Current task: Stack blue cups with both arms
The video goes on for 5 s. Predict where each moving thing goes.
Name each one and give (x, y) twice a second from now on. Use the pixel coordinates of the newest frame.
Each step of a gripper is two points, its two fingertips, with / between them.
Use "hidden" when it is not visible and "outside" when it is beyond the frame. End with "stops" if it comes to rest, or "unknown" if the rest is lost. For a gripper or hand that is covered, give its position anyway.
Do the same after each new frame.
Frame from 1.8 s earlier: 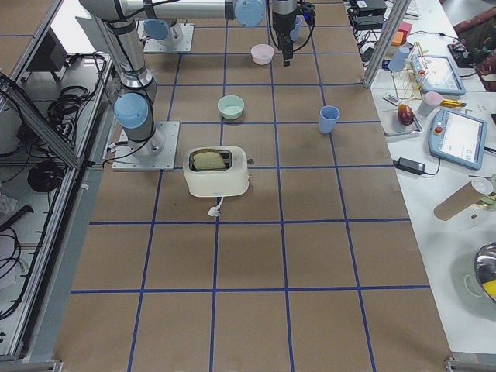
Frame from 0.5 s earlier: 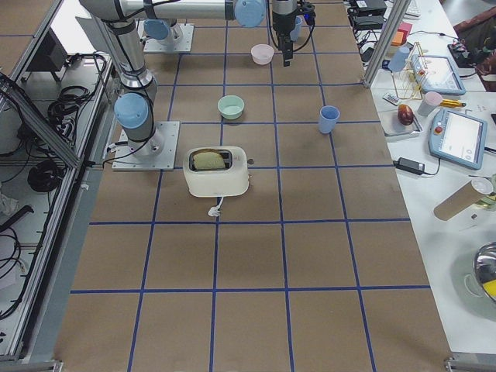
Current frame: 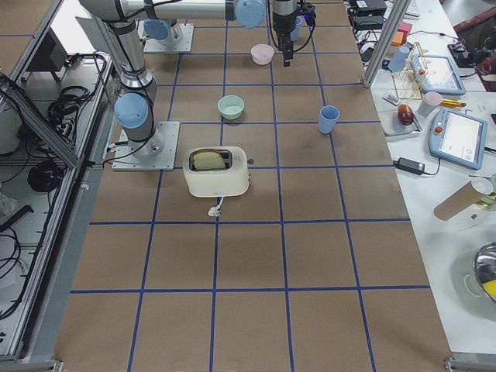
blue cup: (294, 29) hidden hidden hidden (294, 29) (294, 29) (294, 29) (296, 29) (298, 29) (299, 33) (288, 54)
robot's left gripper: outside outside outside outside outside/(288, 6) (301, 13)/(295, 23) (298, 22)/(292, 31) (295, 27)/(294, 30) (297, 24)/(296, 25) (300, 33)/(300, 33) (287, 58)/(287, 59)
robot's right gripper: (282, 52)/(287, 66) (283, 54)/(288, 69) (288, 57)/(293, 72) (312, 59)/(318, 74) (332, 79)/(338, 95) (338, 100)/(343, 117) (334, 113)/(339, 129) (331, 114)/(335, 131) (327, 116)/(331, 133) stops

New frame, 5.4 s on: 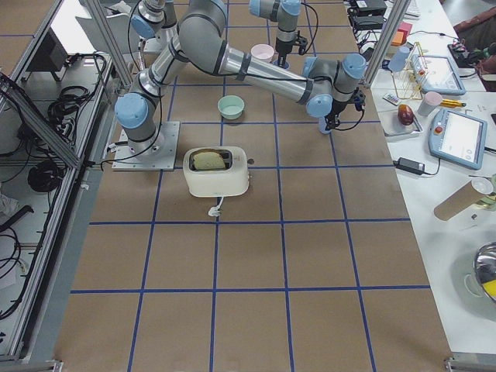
blue cup: (327, 120) (326, 116) (326, 112) (312, 87) (295, 57) (284, 53) (280, 55) (280, 58) (279, 61) (279, 64) (279, 65)
robot's left gripper: (280, 73)/(280, 74) (280, 66)/(280, 71) (278, 16)/(279, 26) outside outside outside stops
robot's right gripper: (326, 119)/(328, 130) (326, 123)/(327, 126) (329, 118)/(329, 119) (319, 90)/(320, 91) (297, 56)/(297, 57) (283, 51)/(282, 51) (281, 53)/(280, 54) (279, 56)/(279, 56) (281, 56)/(281, 56) (283, 54)/(282, 59) (299, 60)/(301, 71)

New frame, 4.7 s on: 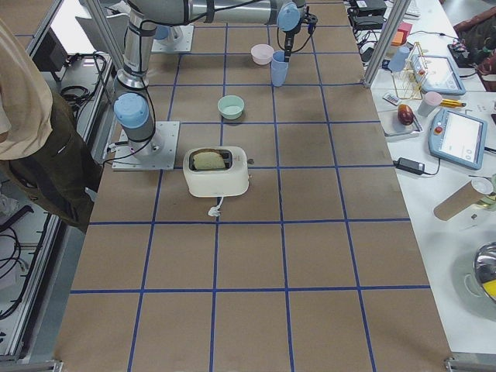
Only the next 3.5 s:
robot's right gripper: (288, 54)/(287, 62) (300, 62)/(303, 76) (283, 55)/(289, 69) stops

